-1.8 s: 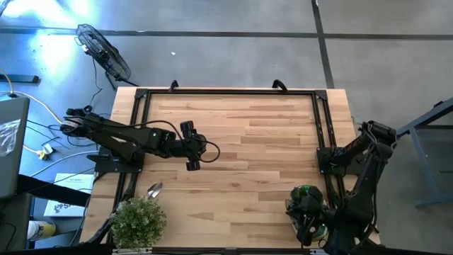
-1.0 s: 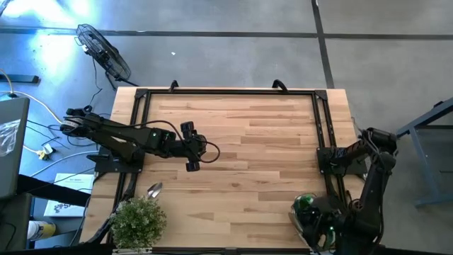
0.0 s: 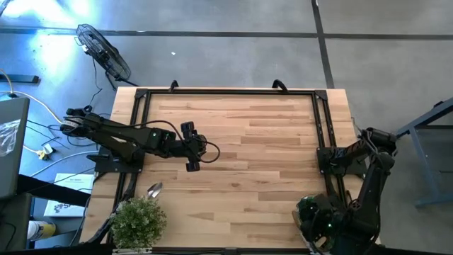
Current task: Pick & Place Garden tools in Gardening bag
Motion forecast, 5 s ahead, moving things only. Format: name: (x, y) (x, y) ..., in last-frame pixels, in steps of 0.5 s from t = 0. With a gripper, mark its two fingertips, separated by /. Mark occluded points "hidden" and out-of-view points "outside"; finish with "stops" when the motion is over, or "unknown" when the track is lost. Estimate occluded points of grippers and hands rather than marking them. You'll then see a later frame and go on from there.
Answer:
wooden-handled garden tool: (319, 235) hidden hidden (314, 217) stops
green gardening bag: (316, 223) (314, 215) (312, 208) (311, 204) stops
robot's left gripper: (205, 138)/(206, 151) (205, 138)/(206, 151) (205, 138)/(206, 151) (195, 136)/(196, 149) (172, 154)/(174, 166) (150, 163)/(159, 171) (139, 178)/(150, 185) (142, 192)/(153, 199) (148, 196)/(159, 203) (149, 189)/(159, 196) (151, 194)/(162, 200)
robot's right gripper: (302, 213)/(305, 210) (299, 206)/(307, 199) (294, 187)/(302, 178) (277, 156)/(286, 146) (271, 140)/(281, 132) (275, 128)/(284, 120) (297, 103)/(306, 97) (291, 113)/(298, 106) (289, 118)/(296, 111) stops

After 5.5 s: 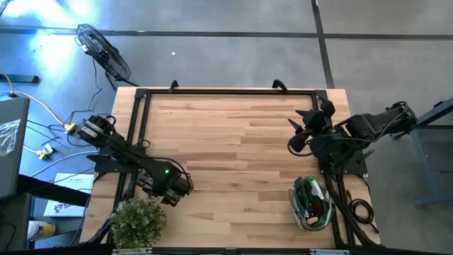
robot's left gripper: (150, 196)/(160, 202) (147, 197)/(156, 203) (142, 195)/(152, 201) (141, 194)/(151, 201) (142, 195)/(151, 202) (144, 199)/(151, 203) (150, 199)/(152, 200) (160, 194)/(162, 196) (164, 192)/(166, 193) (170, 189)/(172, 190) (181, 168)/(183, 170)
robot's right gripper: (288, 119)/(295, 111) (288, 120)/(294, 113) (288, 120)/(294, 113) (288, 120)/(294, 113) (283, 123)/(290, 116) (281, 125)/(287, 117) (281, 125)/(287, 117) (281, 125)/(287, 117) (283, 148)/(286, 137) (297, 190)/(289, 180) (285, 177)/(279, 167)

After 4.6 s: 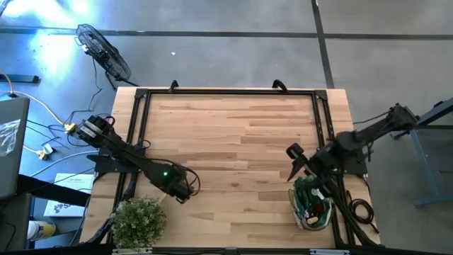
small trowel with wooden handle: (164, 193) hidden hidden hidden (258, 158) (258, 163) (258, 154) (258, 156) (260, 157) (261, 155) (268, 152)
robot's left gripper: (171, 187)/(173, 189) (188, 162)/(190, 164) (209, 136)/(211, 138) (251, 141)/(251, 144) (261, 163)/(259, 166) (259, 161)/(258, 163) (259, 149)/(258, 150) (260, 157)/(259, 158) (262, 153)/(260, 153) (264, 148)/(262, 149) (263, 149)/(263, 149)
robot's right gripper: (297, 192)/(289, 182) (284, 176)/(279, 166) (276, 169)/(272, 159) (277, 168)/(273, 158) (297, 192)/(287, 186) (278, 162)/(270, 157) (269, 149)/(262, 147) (261, 140)/(256, 139) (258, 143)/(253, 141) (256, 146)/(252, 143) (255, 147)/(254, 145)

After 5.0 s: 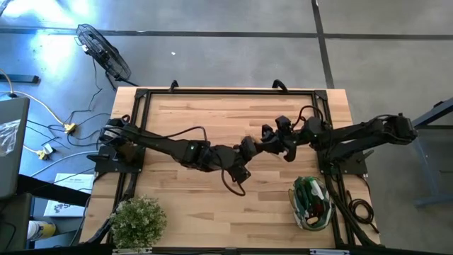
small trowel with wooden handle: (268, 152) (274, 150) (293, 169) (310, 189) (315, 208) (309, 210) (306, 204) (307, 203) (309, 204) stops
robot's left gripper: (263, 149)/(263, 149) (252, 146)/(252, 146) (238, 163)/(238, 163) (226, 167)/(226, 167) (234, 167)/(234, 167) (239, 168)/(239, 168) (224, 181)/(224, 181) (225, 185)/(225, 185) stops
robot's right gripper: (255, 147)/(254, 145) (263, 151)/(261, 149) (296, 183)/(293, 180) (298, 190)/(296, 187) (308, 218)/(306, 215) (293, 216)/(292, 213) (296, 199)/(296, 197) (291, 197)/(292, 194) (301, 205)/(301, 202) (301, 205)/(301, 202) (302, 208)/(302, 205)

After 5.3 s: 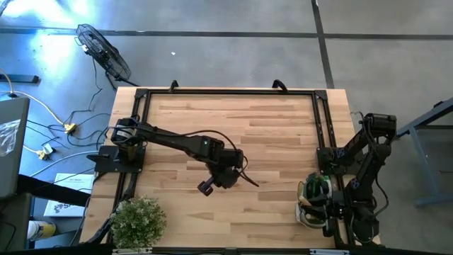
small trowel with wooden handle: (310, 206) (302, 203) (300, 203) (308, 208) (313, 211) (317, 213) stops
robot's left gripper: (226, 188)/(225, 188) (226, 188)/(226, 188) (225, 189)/(225, 189) (226, 189)/(226, 189) (226, 189)/(226, 189) (230, 188)/(230, 188) (232, 171)/(232, 171) (206, 151)/(206, 151) (187, 154)/(187, 154) (172, 152)/(172, 152) (172, 156)/(172, 156)
robot's right gripper: (302, 206)/(302, 203) (290, 201)/(290, 198) (287, 203)/(287, 201) (298, 214)/(296, 208) (299, 215)/(298, 207) (307, 206)/(307, 199) (313, 172)/(313, 172) (314, 156)/(314, 155) (286, 158)/(286, 158) (290, 153)/(290, 153) (291, 151)/(291, 151)

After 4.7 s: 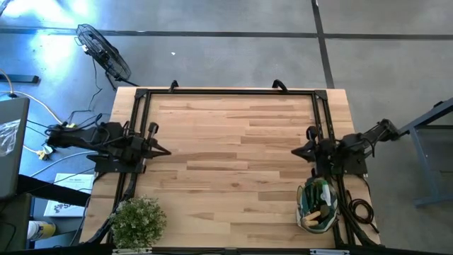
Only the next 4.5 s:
robot's left gripper: (172, 154)/(172, 154) (170, 159)/(170, 159) (175, 165)/(175, 165) (178, 161)/(178, 161) stops

